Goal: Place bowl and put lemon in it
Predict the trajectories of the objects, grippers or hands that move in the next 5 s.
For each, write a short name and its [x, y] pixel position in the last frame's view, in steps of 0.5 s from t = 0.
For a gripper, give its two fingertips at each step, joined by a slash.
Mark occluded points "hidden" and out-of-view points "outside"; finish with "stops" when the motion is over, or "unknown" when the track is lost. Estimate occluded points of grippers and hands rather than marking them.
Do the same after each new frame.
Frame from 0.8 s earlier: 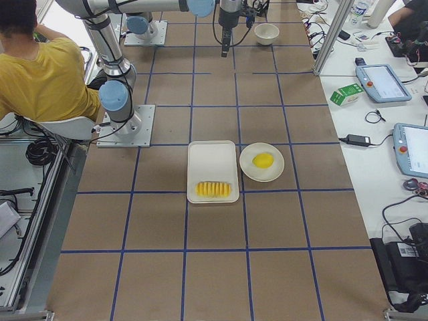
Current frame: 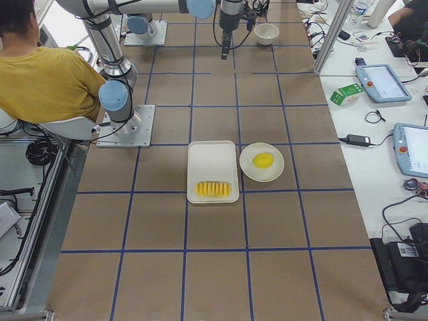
white bowl: [266, 33] hidden hidden hidden [266, 33] [264, 37] [261, 42] [257, 48] [250, 54] [244, 60] [238, 66]
yellow lemon: [263, 160] [263, 160] [263, 160] [263, 160] [263, 160] [263, 159] [263, 157] [262, 152] [257, 124] [252, 97] [248, 72]
left gripper: [223, 60]/[225, 54] [238, 88]/[240, 82] [252, 117]/[255, 110] [260, 140]/[261, 132] [269, 163]/[267, 153] [269, 165]/[267, 156] [267, 163]/[266, 154] [265, 157]/[264, 148] [259, 129]/[259, 121] [252, 101]/[253, 93] [247, 75]/[249, 68]
right gripper: outside outside [264, 21]/[264, 16] [264, 26]/[264, 21] [265, 31]/[265, 26] [263, 35]/[263, 30] [260, 40]/[260, 35] [257, 43]/[257, 39] outside outside outside

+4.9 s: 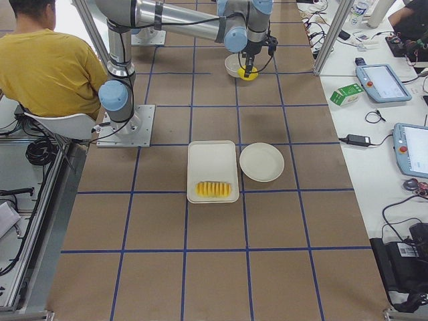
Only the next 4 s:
yellow lemon: [248, 73] [246, 65] [244, 57] [240, 61] [238, 64] stops
left gripper: [247, 76]/[249, 70] [245, 68]/[247, 61] [243, 60]/[244, 54] [239, 64]/[241, 58] [238, 67]/[239, 61] [238, 69]/[239, 62] [236, 68]/[237, 61] [231, 63]/[232, 57] [227, 58]/[228, 52]

